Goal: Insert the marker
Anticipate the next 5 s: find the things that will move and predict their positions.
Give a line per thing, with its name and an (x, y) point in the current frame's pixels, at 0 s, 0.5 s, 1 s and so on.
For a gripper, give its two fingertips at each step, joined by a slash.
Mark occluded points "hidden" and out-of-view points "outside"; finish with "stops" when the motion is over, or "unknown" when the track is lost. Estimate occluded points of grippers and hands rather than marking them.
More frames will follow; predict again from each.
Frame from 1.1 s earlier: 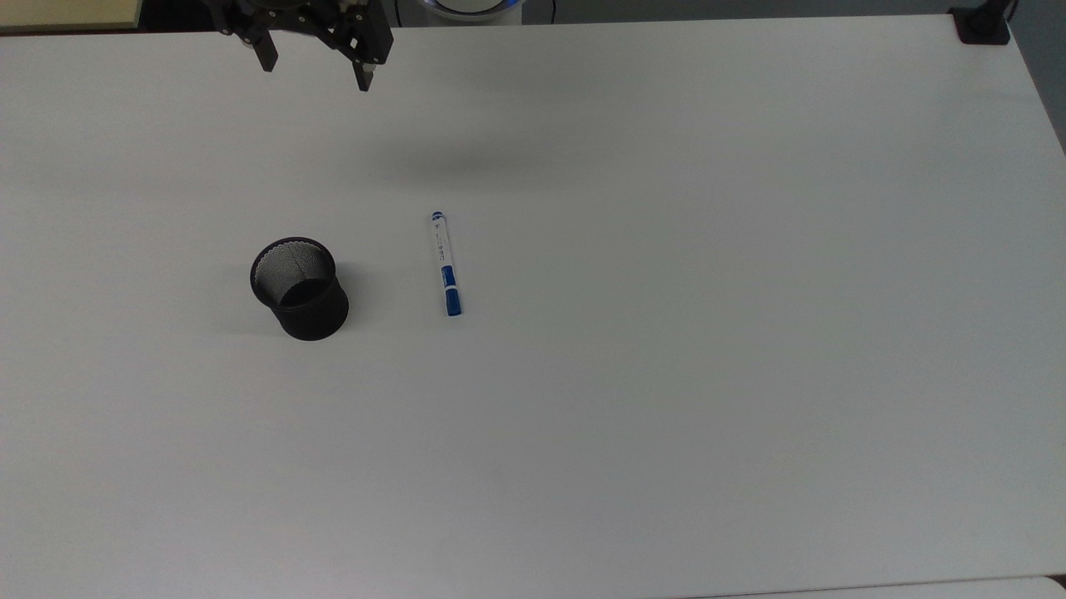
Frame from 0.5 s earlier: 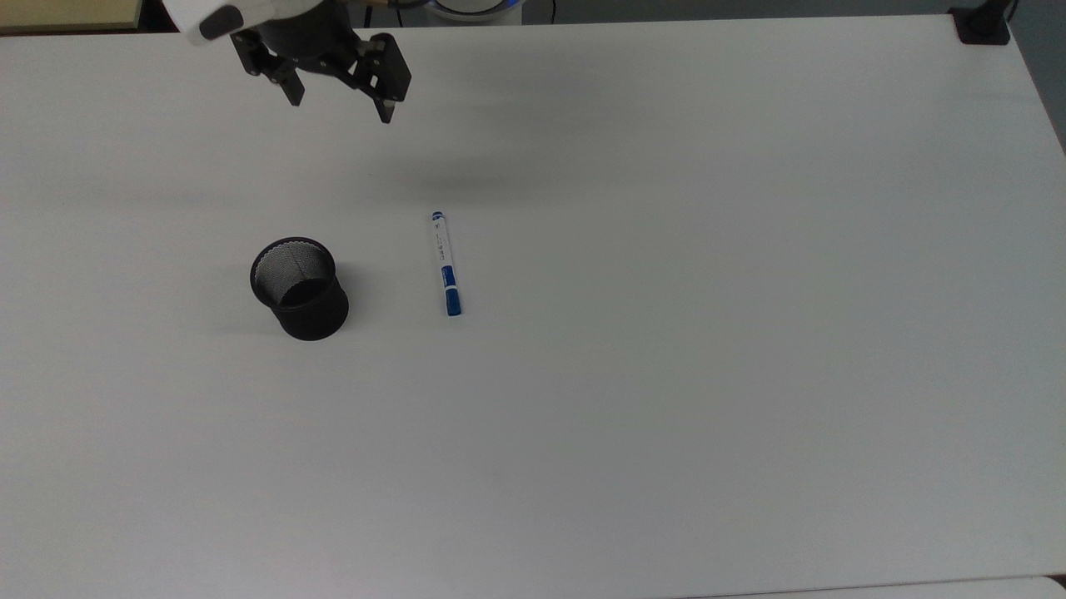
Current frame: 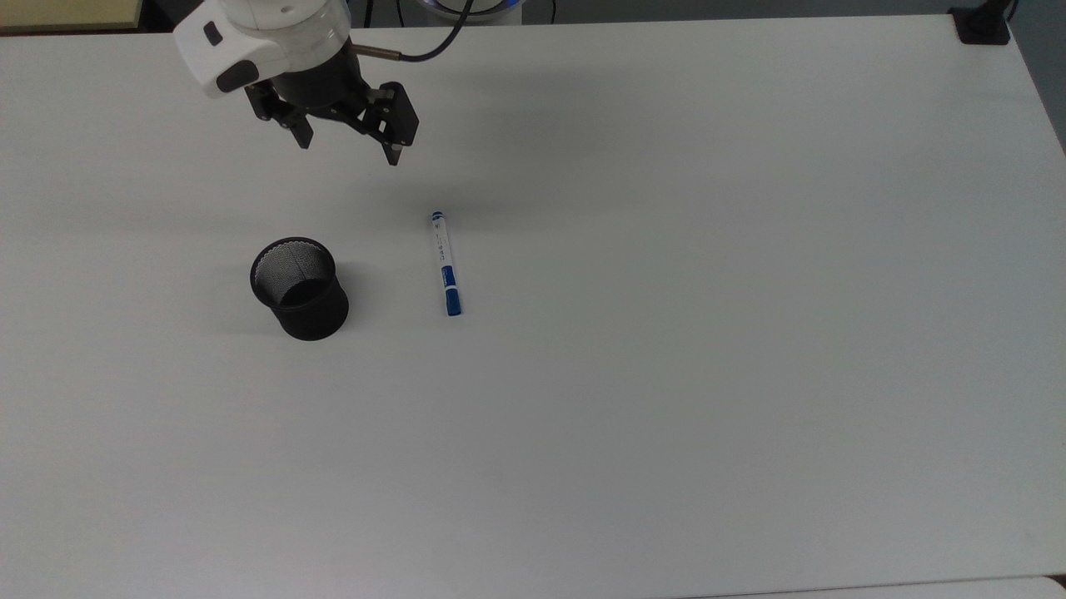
blue and white marker: (446, 263) (446, 263) (446, 263) (446, 263) (447, 263) (449, 262) (403, 231) (269, 215) (262, 256) (276, 288) (296, 258)
gripper: (312, 141)/(391, 156) (314, 152)/(394, 165) (356, 178)/(432, 187) (400, 259)/(448, 262) (442, 287)/(469, 287) (448, 290)/(463, 289) (408, 260)/(425, 261) (241, 213)/(259, 217) (246, 253)/(264, 256) (263, 258)/(297, 264) (312, 154)/(385, 161)

